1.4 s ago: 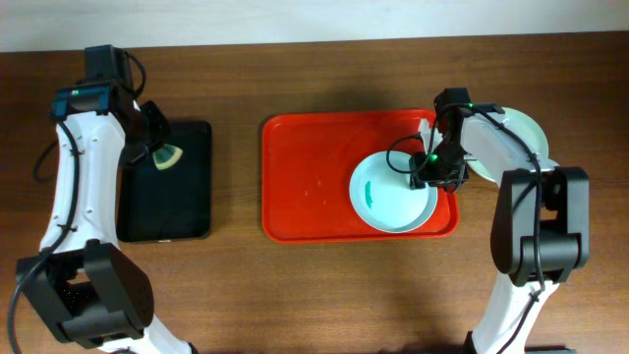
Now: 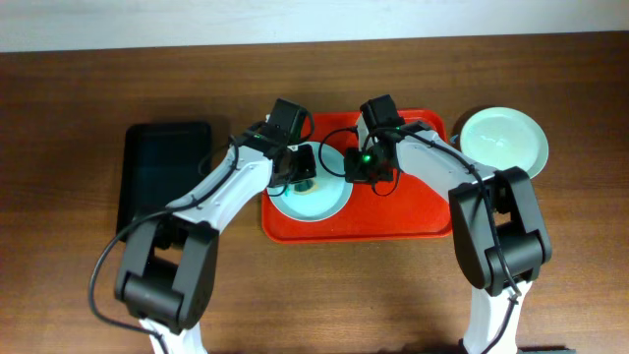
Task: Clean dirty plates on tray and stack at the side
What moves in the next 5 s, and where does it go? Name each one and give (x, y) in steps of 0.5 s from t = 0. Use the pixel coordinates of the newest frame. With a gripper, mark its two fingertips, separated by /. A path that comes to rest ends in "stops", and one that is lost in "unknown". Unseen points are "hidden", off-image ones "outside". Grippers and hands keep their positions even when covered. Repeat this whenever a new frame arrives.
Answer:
light blue plate: (310, 181) (308, 180) (307, 180) (306, 179) hidden hidden hidden hidden (332, 148) (445, 109) (496, 132)
green and yellow sponge: (302, 183) (300, 183) (299, 183) (289, 183) (245, 183) (200, 184) (165, 184) (162, 183) stops
robot's left gripper: (302, 171)/(302, 171) (286, 180)/(286, 180) (267, 151)/(267, 151) (290, 181)/(290, 181) (253, 168)/(253, 168) (163, 160)/(163, 160) (162, 178)/(162, 178) (146, 185)/(182, 158) (139, 175)/(177, 147) stops
robot's right gripper: (347, 176)/(348, 176) (347, 175)/(347, 175) (344, 176)/(345, 176) (345, 176)/(345, 176) (343, 175)/(343, 175) (353, 150)/(354, 150) (348, 121)/(348, 121) (327, 110)/(327, 110) (343, 126)/(343, 126) (484, 105)/(484, 105) (537, 157)/(539, 159)

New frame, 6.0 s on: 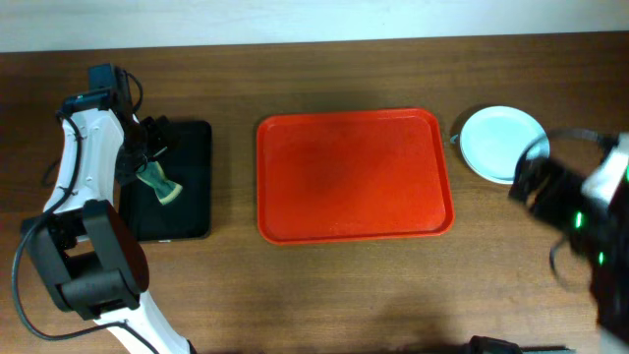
robot's left gripper: (139, 175)/(177, 147) (139, 175)/(177, 147) (140, 175)/(177, 147) (140, 175)/(178, 147) (140, 175)/(178, 147) (140, 175)/(178, 147) (140, 175)/(178, 147) (132, 165)/(170, 135) (95, 138)/(150, 113) (144, 191)/(208, 202) (138, 217)/(196, 212)
robot's right gripper: (518, 168)/(573, 197) (514, 201)/(573, 226) (501, 224)/(561, 239) (455, 208)/(507, 204) (448, 206)/(499, 204) (444, 213)/(495, 212) stops

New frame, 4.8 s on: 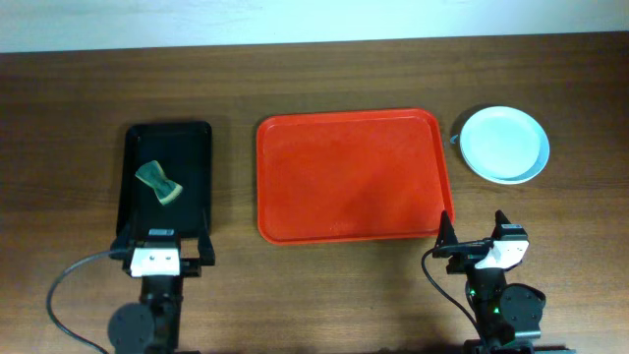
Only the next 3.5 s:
robot's left gripper: (140, 208)/(201, 209) (136, 227)/(190, 216) (144, 227)/(199, 222) stops

